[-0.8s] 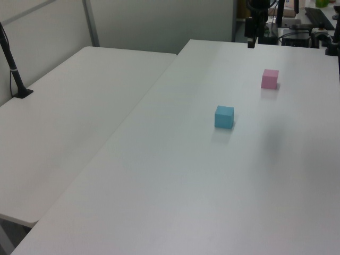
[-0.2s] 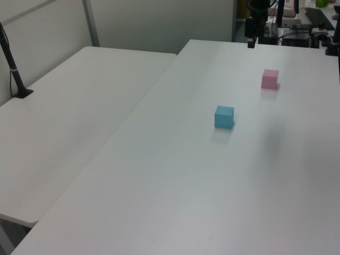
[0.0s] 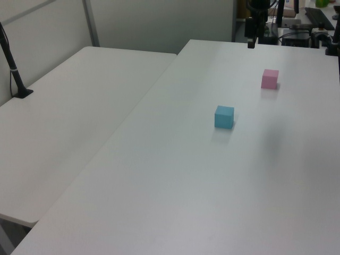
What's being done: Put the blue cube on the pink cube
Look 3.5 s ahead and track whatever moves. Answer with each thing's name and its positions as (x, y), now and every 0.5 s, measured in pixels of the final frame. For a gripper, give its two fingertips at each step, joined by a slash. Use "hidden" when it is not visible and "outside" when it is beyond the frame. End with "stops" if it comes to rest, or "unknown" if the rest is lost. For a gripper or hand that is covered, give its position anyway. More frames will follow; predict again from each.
blue cube: (224, 117) (224, 117) (224, 117) (225, 112) (227, 104) (253, 66) (271, 65) (271, 67)
gripper: (260, 38)/(252, 48) (244, 66)/(238, 78) (232, 99)/(227, 112) (227, 111)/(223, 125) (230, 102)/(226, 111) (257, 65)/(254, 71) (274, 63)/(272, 69) (273, 54)/(271, 64)

